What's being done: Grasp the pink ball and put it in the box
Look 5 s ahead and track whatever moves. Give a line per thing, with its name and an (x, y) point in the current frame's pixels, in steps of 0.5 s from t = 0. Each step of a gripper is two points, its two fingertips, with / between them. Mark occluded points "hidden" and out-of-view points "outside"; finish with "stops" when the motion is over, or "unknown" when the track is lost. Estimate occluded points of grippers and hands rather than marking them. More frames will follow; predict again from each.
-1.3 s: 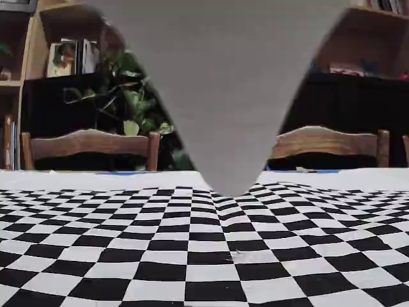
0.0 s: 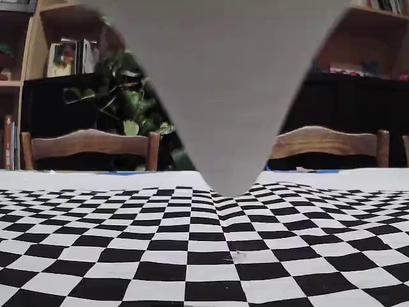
white robot gripper: (226, 183)/(230, 196) (226, 183)/(230, 196) (226, 183)/(230, 196) (226, 180)/(230, 192) (226, 164)/(230, 176) outside outside outside outside outside outside

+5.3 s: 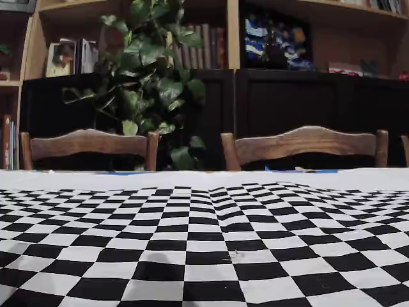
pink faceted ball: hidden hidden hidden hidden hidden hidden hidden hidden (322, 209) (278, 210) (258, 211)

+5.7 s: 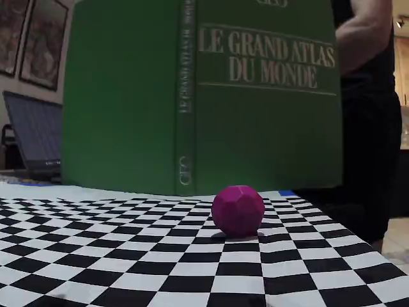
pink faceted ball: (238, 211) (234, 211) (229, 212) (223, 212) (217, 212) (215, 212) (215, 212) (214, 212) (213, 212) (211, 212) (210, 212)
white robot gripper: outside outside outside outside (120, 34)/(244, 38) (123, 46)/(244, 50) (127, 66)/(243, 71) (129, 87)/(243, 91) (129, 106)/(244, 110) (131, 114)/(243, 117) (132, 122)/(243, 125)

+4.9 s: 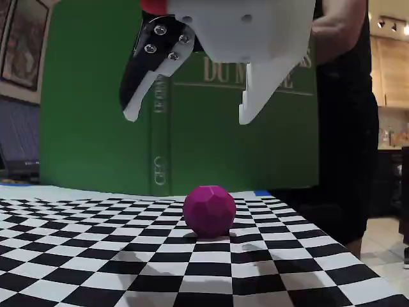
pink faceted ball: (210, 212) (210, 212) (206, 212) (201, 211) (197, 211) (198, 211) (199, 211) (200, 211) (207, 210) (214, 209) (213, 182)
white robot gripper: (132, 120)/(243, 123) (133, 132)/(242, 135) (136, 146)/(242, 148) (139, 161)/(241, 163) (142, 177)/(241, 177) (143, 187)/(241, 187) (143, 197)/(241, 197) (144, 208)/(242, 207) (163, 209)/(243, 206) (183, 209)/(243, 206) (183, 183)/(243, 180)

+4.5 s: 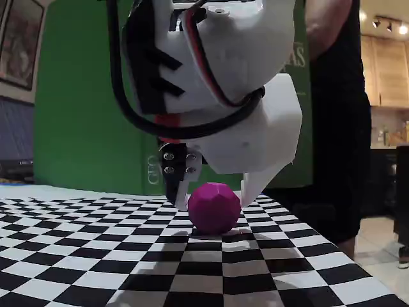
pink faceted ball: (214, 209) (213, 182) (213, 155) (213, 130) (212, 105) (212, 80) (212, 67) (212, 53) (211, 42) (211, 37) (212, 36)
white robot gripper: (183, 209)/(243, 206) (183, 183)/(243, 180) (183, 157)/(242, 154) (182, 132)/(242, 129) (181, 108)/(242, 104) (180, 83)/(242, 80) (179, 70)/(243, 67) (178, 56)/(243, 53) (177, 46)/(242, 42) (177, 42)/(242, 38) (178, 42)/(243, 38)

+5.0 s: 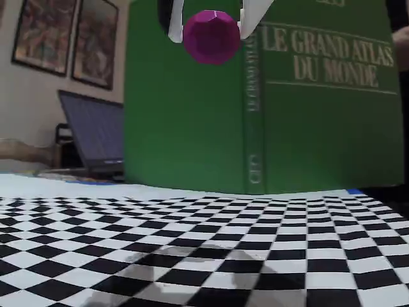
pink faceted ball: (212, 36) (211, 38) (211, 34) (211, 28) (211, 25) (211, 21) (211, 18) (211, 15) (211, 18) (210, 21) (210, 22)
white robot gripper: (178, 42)/(243, 38) (177, 43)/(243, 39) (176, 39)/(243, 35) (175, 33)/(244, 30) (175, 31)/(244, 27) (174, 28)/(245, 24) (174, 25)/(246, 20) (173, 23)/(246, 18) (172, 25)/(247, 21) (172, 27)/(248, 23) (171, 29)/(248, 24)

